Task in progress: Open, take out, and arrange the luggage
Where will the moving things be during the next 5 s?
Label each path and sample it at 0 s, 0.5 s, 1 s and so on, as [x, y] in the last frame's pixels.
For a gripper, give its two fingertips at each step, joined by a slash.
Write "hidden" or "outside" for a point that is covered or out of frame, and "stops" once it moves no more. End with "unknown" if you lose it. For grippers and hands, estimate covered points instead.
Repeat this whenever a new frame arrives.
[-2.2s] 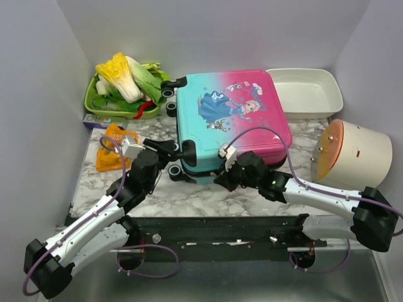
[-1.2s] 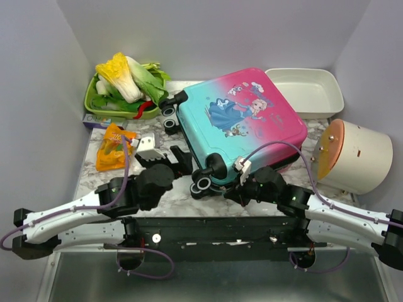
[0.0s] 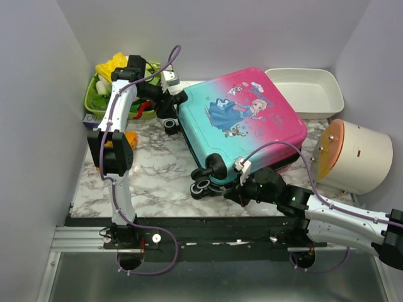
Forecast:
pink and teal suitcase: [237, 130] [235, 130] [230, 130] [218, 129] [213, 125] [208, 121] [207, 120] [209, 121] [210, 121] [206, 121] [213, 119]
robot's left gripper: [173, 102]/[177, 116] [176, 108]/[179, 116] [163, 117]/[171, 122] [151, 138]/[161, 139] [158, 146]/[167, 146] [156, 143]/[166, 140] [153, 140]/[164, 137] [151, 140]/[161, 136] [155, 138]/[167, 134] [148, 140]/[159, 134] [164, 146]/[174, 142]
robot's right gripper: [225, 192]/[225, 192] [225, 192]/[225, 192] [234, 195]/[234, 195] [250, 178]/[250, 178] [258, 156]/[258, 156] [255, 159]/[255, 159] [257, 165]/[257, 165] [249, 167]/[249, 167] [245, 172]/[245, 172] [235, 173]/[235, 173] [235, 164]/[235, 164]

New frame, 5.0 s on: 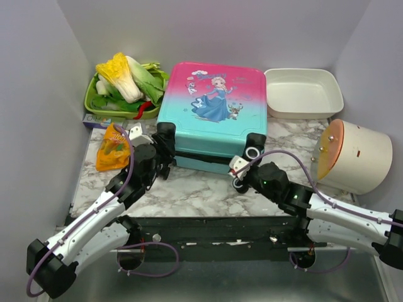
pink and teal suitcase: [213, 119] [218, 121] [218, 122] [218, 122] [218, 122] [218, 123] [217, 125] [219, 128] [228, 128] [232, 128] [233, 130]
robot's left gripper: [163, 146]/[174, 141] [173, 156]/[183, 153] [172, 156]/[182, 154] [172, 156]/[182, 154] [172, 157]/[182, 155] [172, 157]/[182, 155] [170, 157]/[180, 155] [175, 166]/[184, 164] [177, 165]/[197, 165] [141, 109]/[163, 102] [170, 77]/[188, 75]
robot's right gripper: [235, 164]/[235, 164] [220, 161]/[221, 160] [229, 187]/[242, 179] [228, 181]/[248, 175] [238, 173]/[246, 172] [241, 171]/[241, 171] [209, 175]/[209, 175] [211, 175]/[211, 175] [237, 174]/[237, 174] [246, 175]/[246, 175] [253, 178]/[253, 178]

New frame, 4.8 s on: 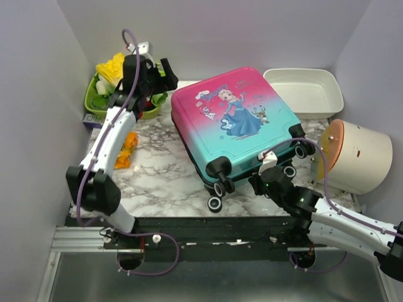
pink and teal suitcase: [234, 130] [230, 131] [226, 132] [222, 133] [206, 129] [207, 131] [208, 131] [212, 129] [228, 126] [234, 126] [233, 125]
robot's left gripper: [157, 82]/[177, 79] [190, 84]/[203, 84] [187, 92]/[194, 94] [165, 111]/[179, 112] [150, 125]/[167, 123] [148, 129]/[168, 125] [152, 163]/[169, 158] [177, 164]/[194, 165] [191, 140]/[208, 143] [194, 141]/[212, 142] [191, 142]/[211, 141]
robot's right gripper: [251, 177]/[251, 177] [252, 178]/[252, 178] [254, 177]/[254, 177] [259, 170]/[259, 170] [257, 150]/[257, 150] [257, 152]/[257, 152] [257, 153]/[257, 153] [257, 156]/[257, 156] [246, 172]/[246, 172] [241, 180]/[241, 180] [245, 178]/[245, 178]

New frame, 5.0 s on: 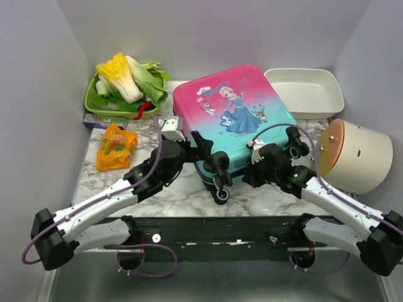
robot's left gripper: [191, 142]/[211, 141] [200, 170]/[215, 177] [213, 186]/[234, 191] [215, 178]/[239, 178] [214, 179]/[232, 178] [219, 177]/[236, 178] [219, 170]/[235, 172] [221, 169]/[235, 170] [214, 167]/[228, 168] [177, 124]/[202, 121] [175, 72]/[196, 72]
robot's right gripper: [245, 178]/[245, 178] [244, 178]/[244, 178] [245, 179]/[245, 179] [245, 179]/[245, 179] [245, 179]/[245, 179] [247, 181]/[247, 181] [246, 181]/[246, 181] [230, 184]/[230, 184] [220, 184]/[220, 184] [224, 186]/[224, 186] [228, 188]/[228, 188]

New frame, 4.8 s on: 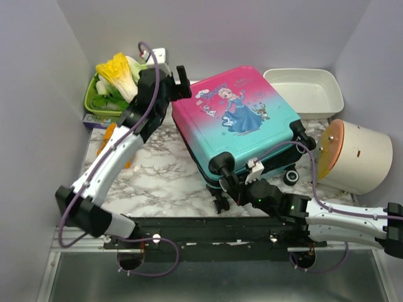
pink and teal suitcase: [236, 130] [229, 133] [223, 137] [217, 139] [213, 131] [210, 123] [210, 121] [215, 121] [218, 120] [216, 118] [212, 116]
robot's left gripper: [165, 84]/[189, 82] [188, 80]/[205, 82] [193, 91]/[206, 97] [174, 119]/[189, 125] [171, 131]/[186, 135] [182, 148]/[195, 155] [226, 172]/[240, 180] [247, 163]/[264, 171] [251, 163]/[269, 170] [259, 160]/[277, 166] [249, 157]/[266, 163]
robot's right gripper: [227, 188]/[227, 188] [226, 188]/[226, 188] [227, 190]/[227, 190] [236, 192]/[236, 192] [253, 170]/[253, 170] [258, 147]/[258, 147] [258, 149]/[258, 149] [262, 154]/[262, 154] [255, 169]/[255, 169] [250, 173]/[250, 173] [245, 168]/[245, 168]

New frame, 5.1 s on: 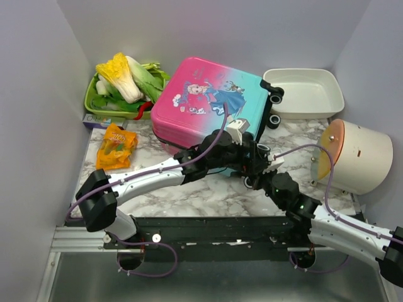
pink and teal suitcase: [212, 116] [212, 120] [210, 120] [213, 113] [212, 107] [212, 110] [214, 112] [214, 111] [211, 109] stops
robot's left gripper: [249, 158]/[266, 164] [207, 159]/[224, 166] [193, 152]/[212, 155] [203, 153]/[222, 156] [202, 152]/[221, 155] [158, 125]/[176, 119] [146, 99]/[160, 91] [159, 93]/[169, 88] [155, 90]/[166, 86] stops
robot's right gripper: [246, 169]/[246, 169] [245, 172]/[245, 172] [241, 172]/[241, 172] [233, 171]/[233, 171] [218, 162]/[218, 162] [225, 164]/[225, 164] [229, 165]/[229, 165] [226, 166]/[226, 166] [219, 164]/[219, 164] [212, 166]/[212, 166] [196, 157]/[196, 157]

